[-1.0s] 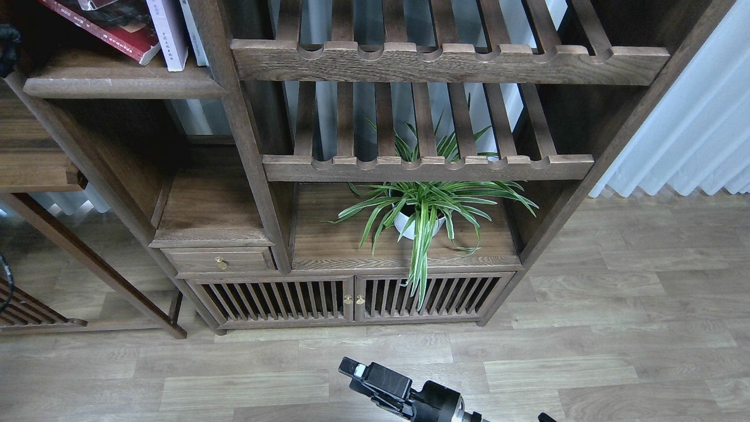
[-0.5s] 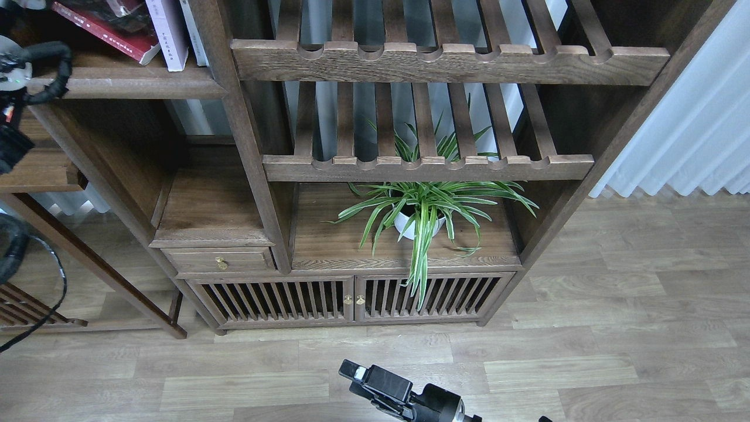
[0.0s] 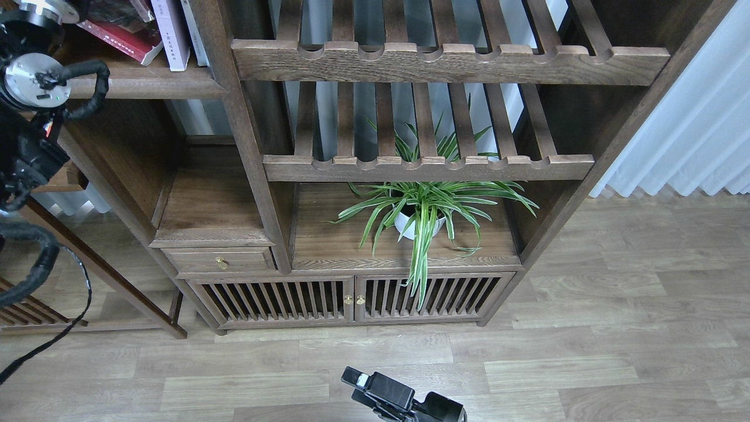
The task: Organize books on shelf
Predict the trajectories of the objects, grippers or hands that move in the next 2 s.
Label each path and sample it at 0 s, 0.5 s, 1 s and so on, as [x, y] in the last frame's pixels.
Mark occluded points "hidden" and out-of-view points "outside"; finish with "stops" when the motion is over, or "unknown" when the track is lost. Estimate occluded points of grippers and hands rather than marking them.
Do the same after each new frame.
maroon book with white characters: [132, 4] [134, 9] [136, 15] [126, 18] [108, 22]

